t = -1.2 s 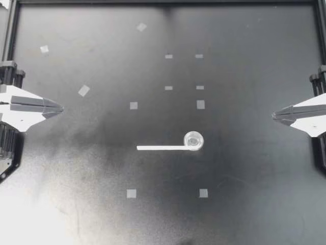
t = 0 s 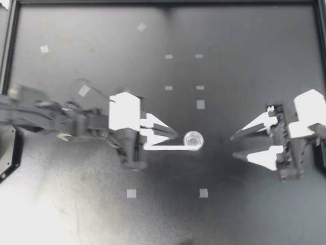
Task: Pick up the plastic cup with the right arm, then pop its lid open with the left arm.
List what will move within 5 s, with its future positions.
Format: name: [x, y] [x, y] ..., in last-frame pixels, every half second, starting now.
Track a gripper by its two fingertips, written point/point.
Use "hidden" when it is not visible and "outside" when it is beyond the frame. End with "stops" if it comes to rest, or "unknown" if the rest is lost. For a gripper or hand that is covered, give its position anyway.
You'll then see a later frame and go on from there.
robot's left gripper: [171, 133]/[171, 133] [177, 138]/[177, 138] [182, 138]/[182, 138] [184, 136]/[184, 137] [182, 138]/[182, 138] [182, 138]/[182, 138] [182, 138]/[182, 138] [182, 138]/[182, 138] [174, 124]/[175, 132] [176, 113]/[182, 127] [180, 119]/[180, 133]
robot's right gripper: [238, 158]/[235, 131] [211, 167]/[210, 140] [209, 157]/[211, 131] [204, 157]/[207, 131] [204, 156]/[206, 130] [199, 156]/[201, 130] [193, 158]/[195, 133] [195, 151]/[195, 139] [215, 146]/[213, 133] [203, 147]/[201, 133] [203, 147]/[201, 133]

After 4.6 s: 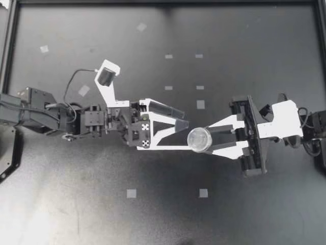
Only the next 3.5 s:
clear plastic cup with lid: [200, 140] [199, 138] [201, 138] [207, 143] [213, 149] [214, 150] stops
robot's left gripper: [176, 112]/[181, 125] [182, 123]/[182, 137] [184, 128]/[182, 143] [181, 129]/[178, 147] [172, 122]/[169, 160] [169, 124]/[166, 163] stops
robot's right gripper: [203, 147]/[201, 133] [203, 147]/[201, 133] [201, 141]/[200, 128] [202, 141]/[201, 129] [212, 154]/[209, 141] [212, 159]/[208, 145] stops

